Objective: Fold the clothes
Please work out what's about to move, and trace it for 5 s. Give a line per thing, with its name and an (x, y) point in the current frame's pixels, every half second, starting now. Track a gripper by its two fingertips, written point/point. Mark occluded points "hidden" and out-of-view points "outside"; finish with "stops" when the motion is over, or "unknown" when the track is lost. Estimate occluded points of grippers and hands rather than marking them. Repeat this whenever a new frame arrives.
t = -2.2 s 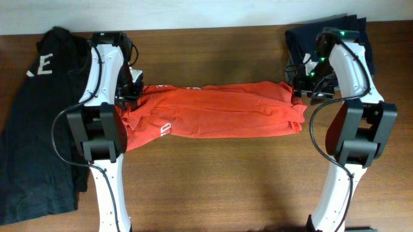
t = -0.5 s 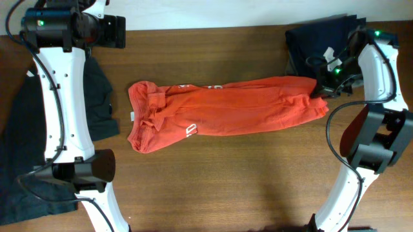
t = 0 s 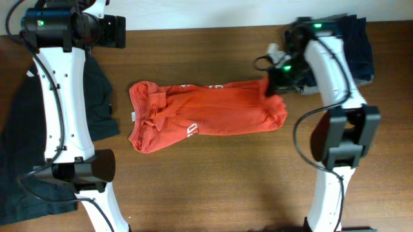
robot's left gripper: (92, 30)/(125, 34) (92, 30)/(125, 34) (92, 32)/(126, 36) (115, 65)/(142, 67) (141, 83)/(160, 86) (156, 85)/(173, 94) (160, 96)/(161, 96) (152, 86)/(152, 86) (153, 99)/(153, 99) (160, 132)/(160, 132) (146, 117)/(158, 119)
robot's right gripper: (267, 95)/(267, 95) (222, 104)/(231, 100) (213, 107)/(231, 99) (238, 95)/(257, 91) (244, 93)/(264, 90) (244, 93)/(264, 90) (244, 93)/(264, 90) (244, 93)/(264, 90) (248, 95)/(268, 91) stops

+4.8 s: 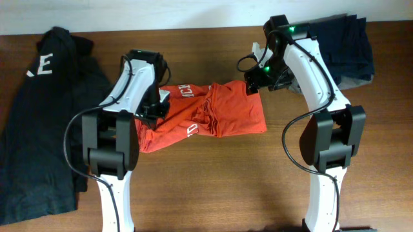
red T-shirt with white lettering: (196, 113) (196, 113) (196, 113) (196, 113) (196, 113) (189, 113) (181, 112) (183, 110) (188, 107) (195, 107) (206, 110)
robot's left gripper: (153, 130)/(154, 130) (143, 106)/(161, 109) (124, 99)/(141, 98) (134, 118)/(149, 118) (136, 119)/(146, 119) (141, 119)/(141, 119) (122, 108)/(122, 108) (124, 99)/(124, 99) (145, 78)/(145, 78) (165, 68)/(165, 68) (211, 86)/(211, 86)
robot's right gripper: (247, 94)/(269, 89) (247, 94)/(269, 89) (247, 93)/(269, 89) (247, 92)/(269, 88) (247, 92)/(269, 88) (248, 92)/(268, 88) (269, 88)/(290, 88) (277, 88)/(281, 88) (241, 103)/(241, 103) (236, 114)/(237, 114) (236, 113)/(236, 113)

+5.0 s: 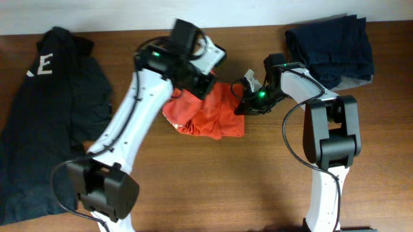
robot's left gripper: (211, 86)/(211, 86) (230, 94)/(230, 94) (229, 93)/(233, 96) (230, 71)/(253, 86) (108, 41)/(137, 34) (97, 45)/(126, 38) stops
robot's right gripper: (236, 113)/(236, 113) (235, 113)/(235, 113) (258, 81)/(258, 81) (271, 77)/(272, 77) (231, 99)/(237, 98) (211, 107)/(217, 102) (207, 99)/(216, 91) (203, 108)/(208, 103) (214, 106)/(214, 106) (236, 124)/(236, 124) (248, 122)/(252, 121)

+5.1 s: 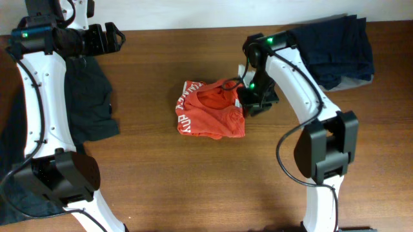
red T-shirt with white lettering: (211, 110) (211, 111) (211, 111) (217, 107) (222, 103) (222, 103) (221, 104) (223, 105) (225, 107) (224, 107) (217, 107)
robot's right gripper: (244, 117)/(251, 116) (192, 105)/(206, 99) (193, 96)/(193, 96) (229, 77)/(229, 77) (235, 82)/(250, 81) (227, 101)/(240, 100) (232, 115)/(236, 114) (232, 117)/(246, 115) (245, 99)/(265, 100) (235, 106)/(252, 111) (237, 109)/(237, 109)

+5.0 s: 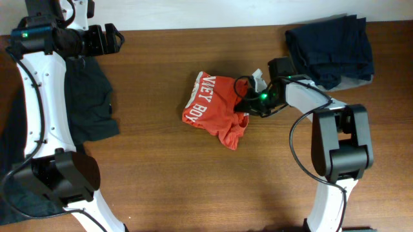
red T-shirt with white lettering: (217, 107) (247, 68) (293, 30) (321, 11) (334, 26) (333, 35) (332, 39) stops
robot's left gripper: (95, 44)/(125, 40) (95, 44)/(125, 40) (95, 44)/(125, 40) (94, 43)/(125, 39) (94, 43)/(125, 38) (94, 43)/(125, 38) (95, 42)/(125, 38) (95, 38)/(125, 35) (103, 48)/(131, 44) stops
robot's right gripper: (237, 109)/(237, 109) (256, 63)/(256, 64) (302, 8)/(303, 8) outside (339, 26)/(339, 26) (331, 48)/(334, 55) (349, 34)/(362, 42) (341, 18)/(373, 12) (322, 42)/(349, 40) (324, 42)/(350, 43) (353, 5)/(385, 6)

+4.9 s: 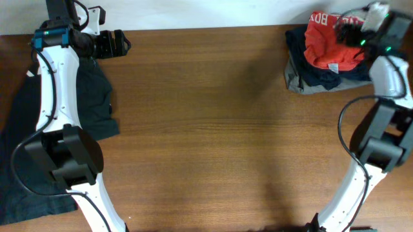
robot's left gripper: (103, 49)/(131, 45) (103, 49)/(130, 45) (103, 49)/(130, 45) (103, 49)/(130, 45) (102, 49)/(130, 45) (102, 49)/(130, 45) (102, 49)/(130, 45) (102, 49)/(130, 45) (102, 49)/(130, 45) (103, 42)/(136, 41) (103, 19)/(145, 33)
robot's right gripper: (342, 20)/(371, 22) outside (250, 19)/(282, 0) (253, 33)/(286, 15) (300, 47)/(346, 32) (296, 133)/(332, 126) (290, 144)/(325, 139) stops

